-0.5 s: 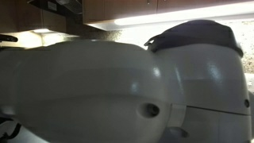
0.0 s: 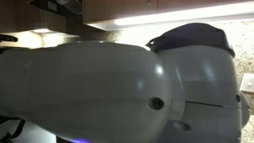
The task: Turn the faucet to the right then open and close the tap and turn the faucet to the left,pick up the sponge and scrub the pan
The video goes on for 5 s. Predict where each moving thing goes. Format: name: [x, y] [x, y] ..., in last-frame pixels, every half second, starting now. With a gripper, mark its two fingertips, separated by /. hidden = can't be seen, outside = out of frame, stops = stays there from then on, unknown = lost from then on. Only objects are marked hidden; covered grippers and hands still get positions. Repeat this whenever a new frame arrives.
gripper: [157, 134]/[157, 134] [148, 125]/[148, 125] [149, 121]/[149, 121] [153, 122]/[153, 122] [152, 125]/[152, 125] [151, 129]/[151, 129] [152, 131]/[152, 131] [152, 132]/[152, 132] [152, 131]/[152, 131] [152, 127]/[152, 127] [152, 123]/[152, 123]

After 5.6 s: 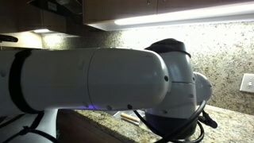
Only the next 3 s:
gripper: [159, 120]/[159, 120] [162, 120]/[162, 120] [157, 116]/[157, 116] [147, 112]/[147, 112] [142, 109]/[142, 109] [136, 105]/[136, 105] [135, 102]/[132, 101]

